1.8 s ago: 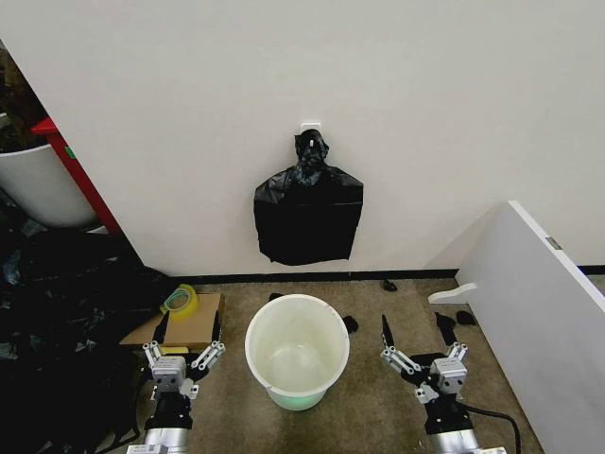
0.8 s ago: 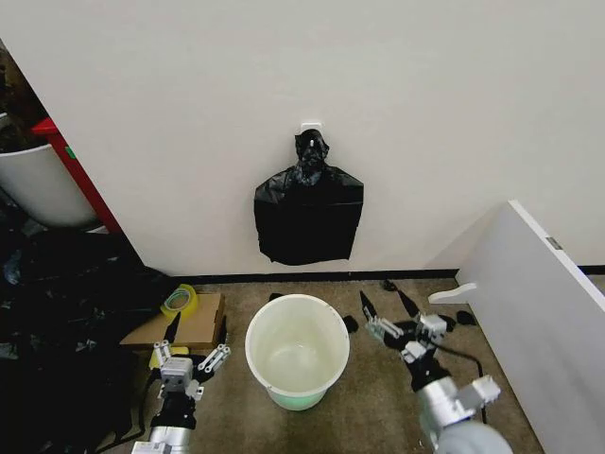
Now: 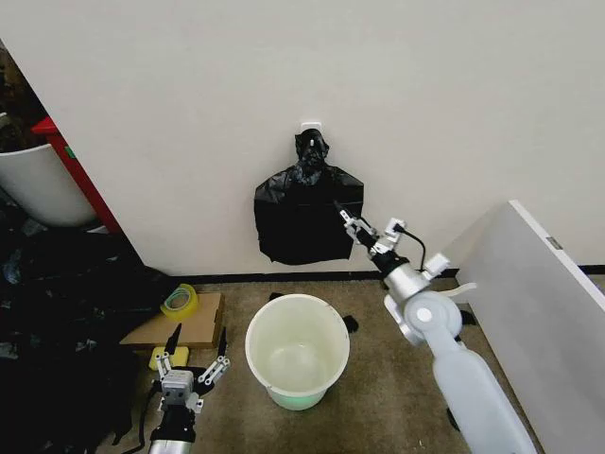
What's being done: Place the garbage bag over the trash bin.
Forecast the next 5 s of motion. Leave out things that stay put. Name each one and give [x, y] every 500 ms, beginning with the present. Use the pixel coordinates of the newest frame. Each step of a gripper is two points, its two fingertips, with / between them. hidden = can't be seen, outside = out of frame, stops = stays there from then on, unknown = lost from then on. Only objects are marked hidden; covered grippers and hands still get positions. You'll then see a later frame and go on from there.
black garbage bag: [308, 212] [308, 212] [308, 212] [308, 212] [308, 212] [310, 212] [310, 210] [317, 221] [316, 227] [314, 231] [312, 235]
robot's right gripper: [352, 212]/[337, 204] [333, 190]/[319, 180] [322, 181]/[307, 171] [311, 179]/[300, 172] [309, 173]/[307, 171] [313, 179]/[313, 179] [312, 243]/[312, 243] [311, 292]/[310, 292] [306, 321]/[306, 321] [306, 330]/[305, 330] [306, 332]/[306, 333]

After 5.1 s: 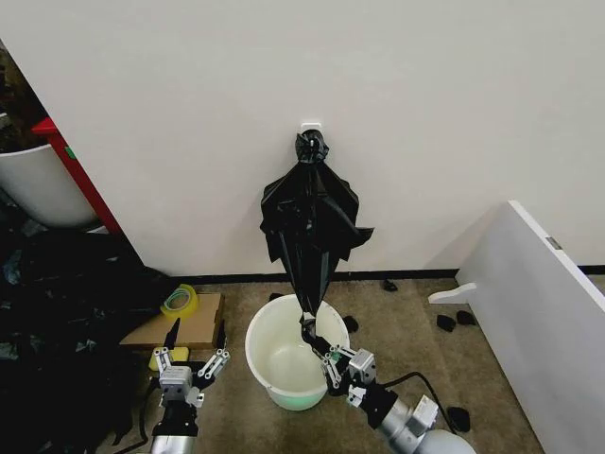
black garbage bag: [312, 236] [312, 238] [312, 242] [313, 247] [314, 249] [312, 243] [310, 237] [311, 234] [313, 232] [314, 229] [316, 228]
robot's left gripper: [180, 322]/[221, 324] [181, 322]/[221, 323] [181, 322]/[221, 323] [183, 321]/[221, 322] [183, 320]/[221, 321] [200, 283]/[239, 290] [239, 242]/[281, 268] [254, 218]/[290, 248] [282, 220]/[310, 252] [294, 222]/[317, 255] [308, 227]/[327, 258]
robot's right gripper: [305, 335]/[305, 335] [305, 343]/[305, 344] [303, 349]/[302, 349] [301, 354]/[301, 354] [301, 357]/[300, 358] [315, 327]/[315, 327] [303, 314]/[303, 314] [304, 309]/[304, 309] [311, 304]/[311, 304] [318, 299]/[318, 300] [322, 294]/[322, 294]

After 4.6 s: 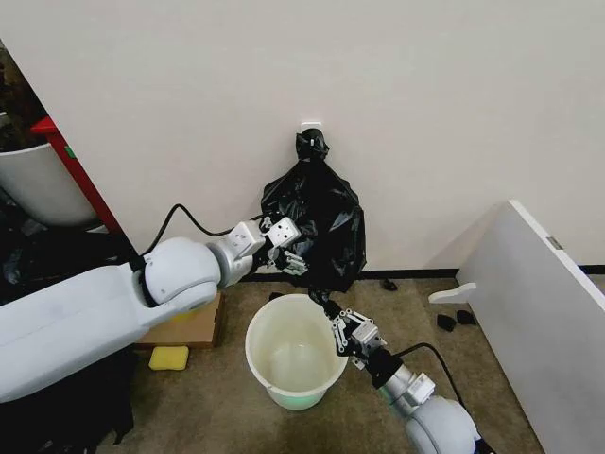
robot's left gripper: [293, 223]/[314, 255] [310, 232]/[327, 263] [307, 234]/[317, 252] [304, 227]/[304, 227] [311, 199]/[311, 199] [303, 203]/[303, 203] [300, 206]/[300, 206] [305, 214]/[306, 214] [299, 213]/[299, 214] [288, 215]/[288, 215] [271, 213]/[271, 213]
robot's right gripper: [319, 298]/[319, 299] [323, 293]/[323, 293] [327, 290]/[327, 291] [329, 288]/[329, 288] [330, 288]/[324, 292] [377, 275]/[348, 290] [380, 251]/[341, 261] [362, 235]/[327, 248] [337, 234]/[321, 242] [323, 240]/[323, 240] [330, 230]/[330, 230]

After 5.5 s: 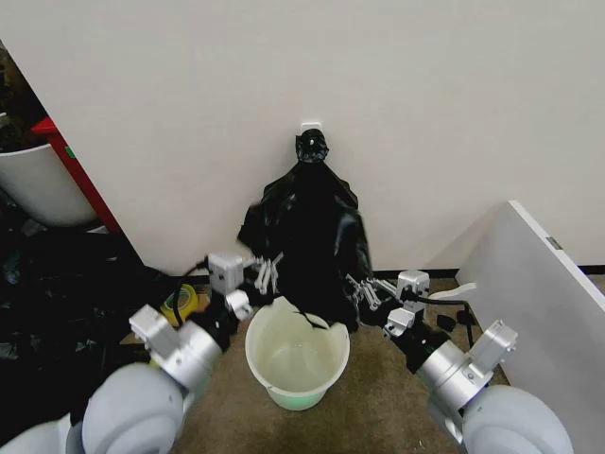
black garbage bag: [306, 258] [306, 284] [305, 310] [302, 325] [298, 335] [300, 334] [298, 357] [296, 376] [296, 374] [293, 381] [291, 380]
robot's left gripper: [283, 233]/[284, 233] [288, 263]/[288, 263] [293, 278]/[293, 278] [285, 293]/[285, 293] [265, 313]/[266, 313] [274, 317]/[274, 317] [245, 354]/[245, 354] [234, 383]/[234, 383] [231, 374]/[232, 374] [223, 379]/[232, 378] [215, 395]/[248, 394]
robot's right gripper: [340, 260]/[340, 260] [338, 286]/[338, 286] [343, 269]/[343, 269] [339, 292]/[339, 292] [353, 333]/[353, 333] [366, 337]/[366, 337] [367, 368]/[367, 368] [371, 395]/[371, 395] [367, 392]/[367, 392] [371, 399]/[365, 400] [386, 399]/[356, 405]

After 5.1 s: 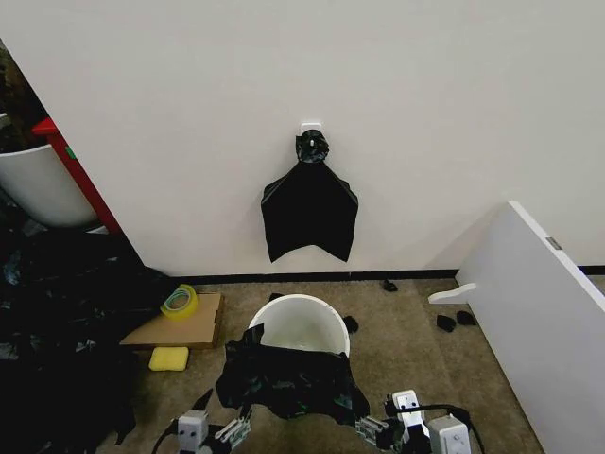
black garbage bag: [290, 379] [294, 379] [298, 376] [298, 376] [298, 376] [298, 376] [298, 368] [297, 348] [297, 328] [292, 317] [280, 319]
white and green trash bin: [297, 351] [297, 351] [297, 351] [297, 351] [297, 351] [297, 351] [301, 347] [310, 336] [320, 325] [321, 319] [310, 321]
robot's left gripper: [214, 394]/[250, 395] [174, 374]/[217, 379] [162, 332]/[206, 332] [154, 344]/[199, 342] [153, 372]/[200, 372] [159, 374]/[205, 372] [151, 373]/[197, 369] [150, 369]/[196, 363] [148, 357]/[194, 351] [154, 363]/[200, 358] [155, 365]/[200, 360]
robot's right gripper: [388, 398]/[354, 405] [401, 395]/[360, 407] [401, 326]/[363, 341] [365, 292]/[338, 308] [322, 289]/[301, 309] [313, 298]/[302, 309] [308, 306]/[307, 307] [326, 297]/[326, 297] [365, 300]/[364, 300] [355, 301]/[354, 301] [346, 305]/[346, 304]

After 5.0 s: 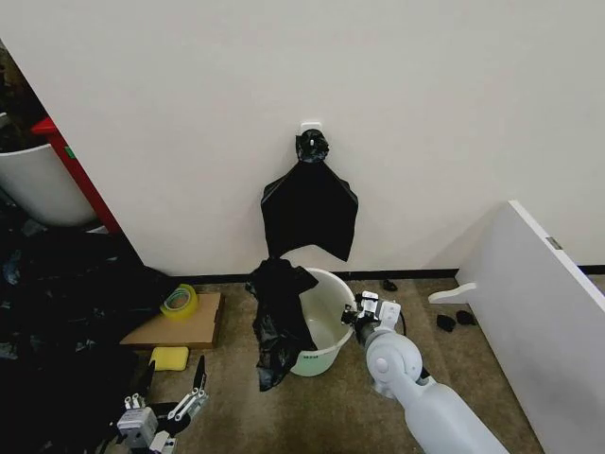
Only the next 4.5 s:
robot's left gripper: [155, 365]/[200, 360] [155, 366]/[200, 361] [159, 365]/[205, 361] [161, 371]/[207, 367] [160, 371]/[205, 365] [161, 368]/[205, 362] [186, 357]/[229, 353] [218, 318]/[258, 322] [218, 309]/[256, 311] [245, 315]/[279, 316]
robot's right gripper: [346, 305]/[346, 304] [345, 303]/[341, 302] [366, 297]/[343, 296] [304, 298]/[269, 322] [278, 294]/[256, 313] [275, 301]/[270, 306] [306, 295]/[306, 295] [302, 299]/[302, 299] [292, 301]/[292, 301] [295, 300]/[294, 300]

